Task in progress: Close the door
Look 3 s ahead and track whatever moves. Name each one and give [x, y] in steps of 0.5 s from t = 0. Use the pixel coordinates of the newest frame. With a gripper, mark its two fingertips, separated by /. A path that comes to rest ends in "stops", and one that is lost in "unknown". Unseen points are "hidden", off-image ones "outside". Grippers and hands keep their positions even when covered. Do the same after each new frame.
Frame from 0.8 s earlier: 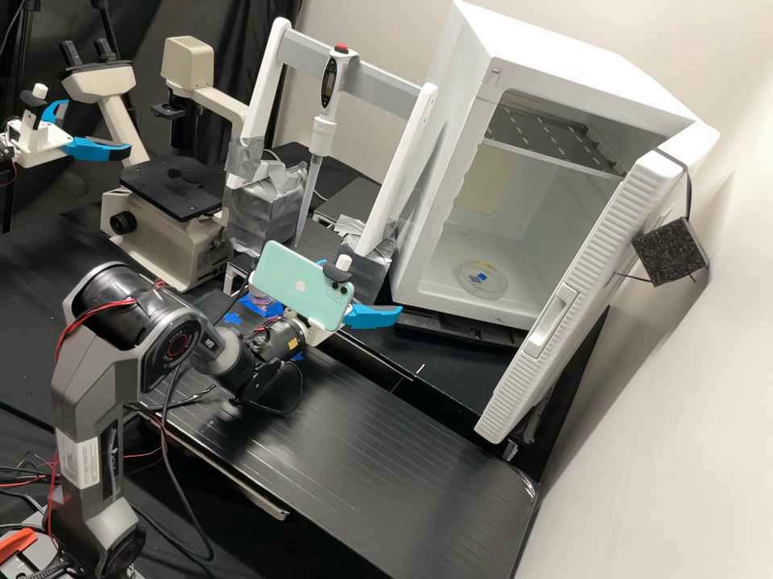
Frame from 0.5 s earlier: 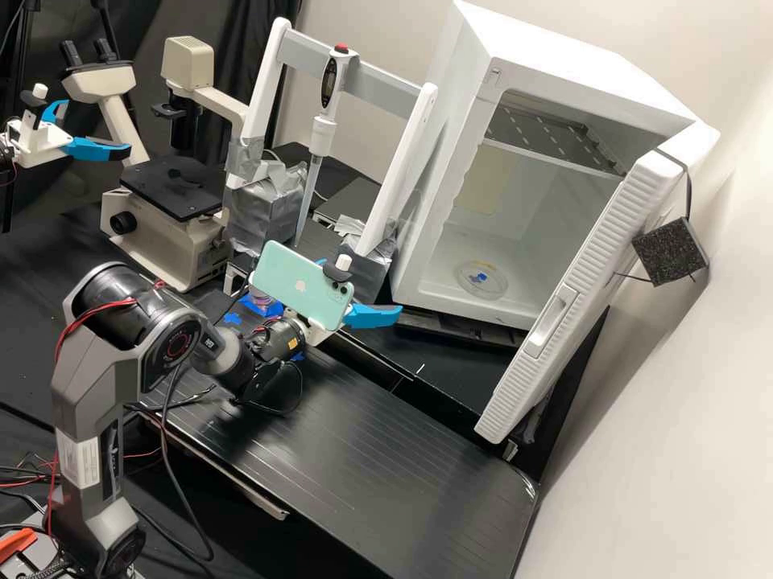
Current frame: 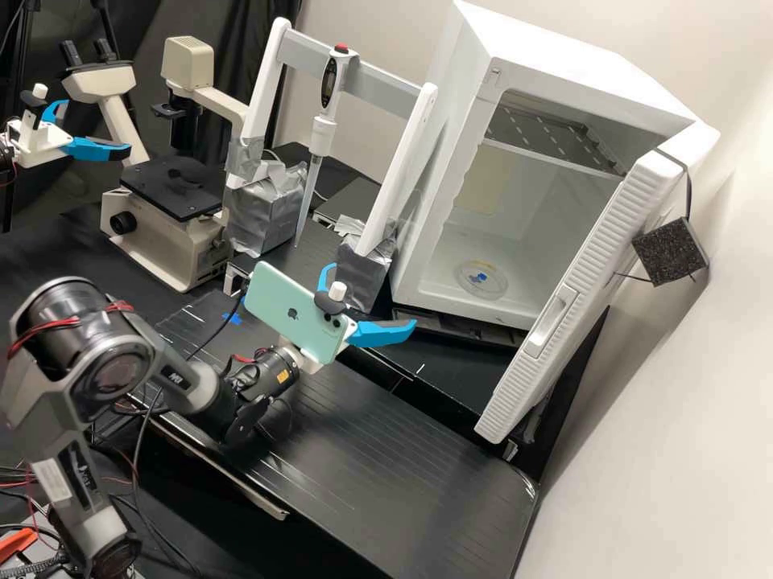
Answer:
white incubator door: [597, 280] [597, 280] [597, 280] [582, 263] [568, 246] [555, 230] [545, 214]
robot's right gripper: [417, 330]/[326, 265] [498, 415]/[419, 308] [548, 435]/[470, 332] [550, 422]/[471, 321] [515, 388]/[431, 295] [466, 317]/[370, 250] [452, 292]/[354, 233]

